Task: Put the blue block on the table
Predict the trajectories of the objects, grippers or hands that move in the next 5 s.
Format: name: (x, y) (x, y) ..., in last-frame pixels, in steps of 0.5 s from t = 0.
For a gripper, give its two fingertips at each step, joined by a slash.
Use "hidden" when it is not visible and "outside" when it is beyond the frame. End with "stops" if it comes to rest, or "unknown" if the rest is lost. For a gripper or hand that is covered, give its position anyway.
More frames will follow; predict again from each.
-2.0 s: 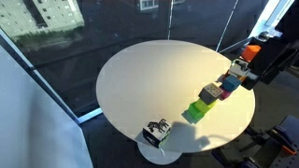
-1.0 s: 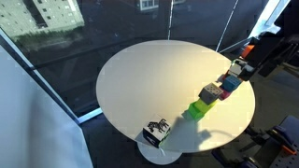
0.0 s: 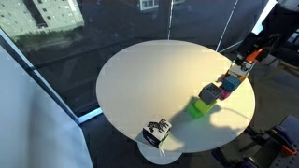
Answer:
gripper: (258, 61)/(238, 65) (250, 64)/(233, 68) (245, 62)/(231, 68) (245, 62)/(231, 67) (244, 66)/(231, 71) (243, 75)/(230, 81) (243, 77)/(230, 83) (241, 78)/(228, 84) (237, 81)/(229, 85) (237, 79)/(230, 83) (236, 77)/(228, 81)

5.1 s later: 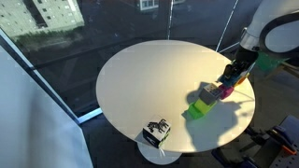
blue block: (229, 80) (223, 78) (215, 79) (210, 83) (205, 88) (203, 91) stops
gripper: (235, 77)/(227, 81) (229, 76)/(220, 79) (221, 76)/(212, 79) (214, 80)/(206, 84) (212, 85)/(204, 89) (209, 86)/(201, 90) (213, 84)/(199, 90) (215, 76)/(201, 82) (227, 72)/(212, 79) (242, 67)/(224, 74) (257, 66)/(240, 74)

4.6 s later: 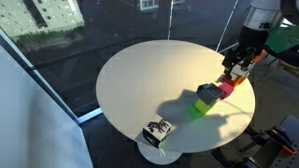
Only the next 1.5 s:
gripper: (245, 67)/(227, 74) (260, 66)/(244, 74) (275, 62)/(260, 70) (282, 62)/(267, 71)

